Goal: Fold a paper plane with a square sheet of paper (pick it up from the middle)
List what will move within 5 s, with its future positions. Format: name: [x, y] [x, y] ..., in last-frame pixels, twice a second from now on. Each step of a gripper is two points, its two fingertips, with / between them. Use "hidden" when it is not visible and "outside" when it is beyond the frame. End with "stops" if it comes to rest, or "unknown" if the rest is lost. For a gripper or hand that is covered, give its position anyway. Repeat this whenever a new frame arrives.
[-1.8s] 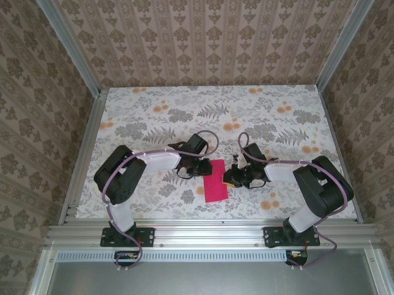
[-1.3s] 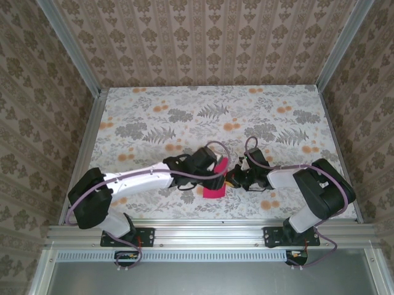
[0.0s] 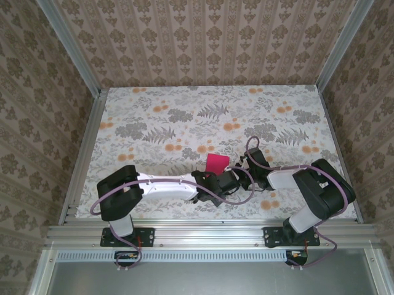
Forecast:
robot's left gripper: [216, 187]/[220, 192] [218, 190]/[218, 190] [216, 189]/[216, 189] [217, 189]/[217, 189] [215, 185]/[215, 185] [211, 179]/[211, 179] stops
robot's right gripper: [223, 179]/[223, 179] [222, 177]/[224, 180] [228, 167]/[230, 168] [220, 167]/[220, 167] [222, 170]/[223, 170] stops

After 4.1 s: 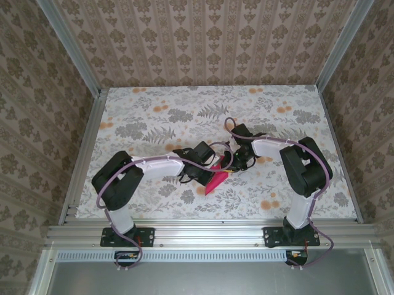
robot's right gripper: [222, 170]/[223, 171] [220, 166]/[223, 167] [220, 173]/[222, 174] [216, 176]/[217, 177] [218, 178]/[219, 178] [218, 179]/[220, 180] [221, 177]/[223, 178] [223, 174]/[224, 174] [225, 173]/[226, 174] [222, 180]/[223, 181] [218, 182]/[218, 182]

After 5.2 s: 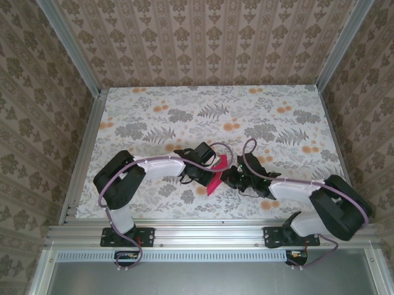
robot's right gripper: [220, 178]/[221, 179] [217, 175]/[218, 176] [217, 179]/[218, 179] [215, 179]/[217, 180] [216, 186]/[217, 186] [213, 187]/[214, 187] [213, 189]/[214, 189] [208, 190]/[209, 191] [207, 190]/[207, 191] [206, 192]/[207, 193] [205, 194]/[205, 195]

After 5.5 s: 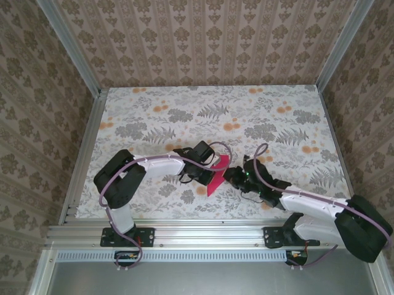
robot's left gripper: [209, 179]/[209, 180] [209, 179]/[209, 179] [209, 179]/[209, 179] [209, 179]/[209, 179] [209, 179]/[209, 179] [207, 179]/[209, 180] [205, 163]/[208, 164] [210, 175]/[210, 175] [208, 177]/[208, 177] stops
robot's right gripper: [223, 174]/[224, 175] [220, 175]/[221, 176] [219, 178]/[220, 178] [224, 173]/[225, 174] [225, 167]/[226, 168] [226, 170]/[227, 171] [227, 163]/[231, 166] [227, 170]/[231, 173] [224, 171]/[229, 174] [221, 171]/[226, 175] [218, 171]/[221, 173]

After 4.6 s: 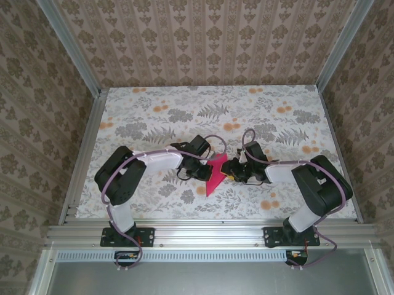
robot's left gripper: [208, 178]/[208, 178] [206, 178]/[208, 178] [210, 179]/[217, 183] [210, 186]/[217, 191] [208, 188]/[216, 193] [210, 188]/[214, 191] [212, 189]/[212, 189] [209, 188]/[210, 188] [210, 186]/[210, 186] stops
robot's right gripper: [220, 171]/[224, 174] [218, 172]/[220, 173] [220, 174]/[220, 175] [223, 176]/[224, 176] [224, 175]/[224, 176] [224, 175]/[224, 175] [223, 175]/[224, 175] [223, 171]/[229, 175] [221, 170]/[226, 173] [215, 171]/[217, 171] [215, 171]/[216, 172]

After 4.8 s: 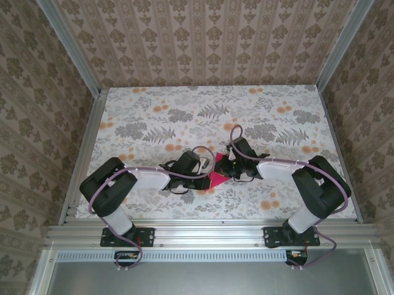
robot's left gripper: [209, 184]/[209, 184] [209, 184]/[209, 184] [211, 184]/[211, 184] [211, 184]/[212, 184] [211, 184]/[212, 184] [211, 184]/[211, 184] [211, 184]/[211, 184] [203, 175]/[207, 175] [211, 180]/[212, 180] [213, 183]/[214, 183] [211, 185]/[213, 185]

